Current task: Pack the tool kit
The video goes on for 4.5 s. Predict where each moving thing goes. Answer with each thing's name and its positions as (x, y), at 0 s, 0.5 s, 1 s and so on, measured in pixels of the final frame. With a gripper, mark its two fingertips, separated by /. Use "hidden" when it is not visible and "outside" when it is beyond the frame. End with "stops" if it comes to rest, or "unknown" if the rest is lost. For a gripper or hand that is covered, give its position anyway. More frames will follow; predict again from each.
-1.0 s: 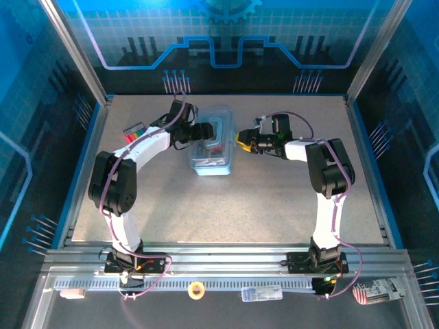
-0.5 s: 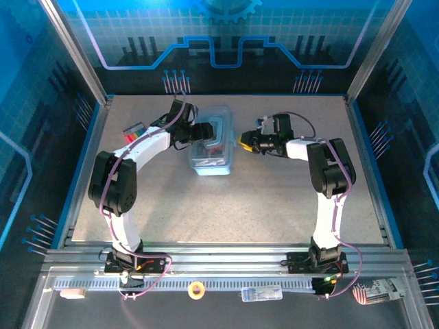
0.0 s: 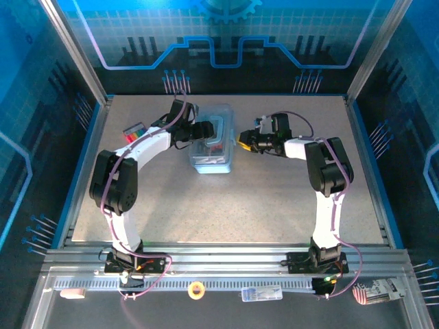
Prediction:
translucent blue toolbox: (212, 139) (213, 137) (219, 142) (224, 146) (227, 149) stops
robot's left gripper: (196, 138)/(210, 135) (198, 135)/(212, 132) (209, 141)/(225, 139) (205, 143)/(228, 140) (181, 146)/(207, 148) (151, 153)/(175, 157) (137, 156)/(160, 154) stops
robot's right gripper: (236, 141)/(239, 144) (234, 140)/(237, 143) (269, 135)/(274, 141) (272, 132)/(280, 138) (265, 125)/(284, 129) (275, 159)/(297, 151) (280, 159)/(303, 153) (280, 155)/(303, 150) stops

